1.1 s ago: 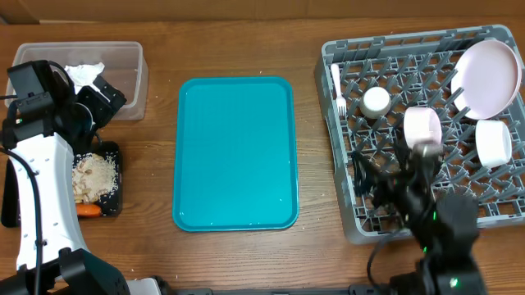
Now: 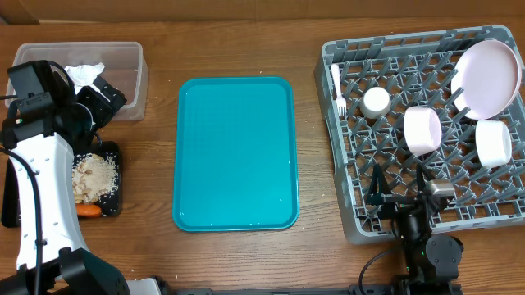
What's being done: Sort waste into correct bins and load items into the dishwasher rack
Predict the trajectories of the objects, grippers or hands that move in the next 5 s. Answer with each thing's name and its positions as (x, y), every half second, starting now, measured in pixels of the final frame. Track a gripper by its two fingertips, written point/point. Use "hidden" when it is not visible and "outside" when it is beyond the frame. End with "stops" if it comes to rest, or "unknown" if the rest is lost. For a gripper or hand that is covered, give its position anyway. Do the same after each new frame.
robot's left gripper: (96, 127)/(122, 95) (96, 127)/(122, 95) (96, 127)/(122, 95) (95, 125)/(121, 93) (169, 116)/(208, 101) (160, 136)/(200, 120) (150, 150)/(187, 142) (144, 170)/(176, 163) (138, 179)/(168, 167) (131, 177)/(172, 170) (130, 177)/(173, 171)

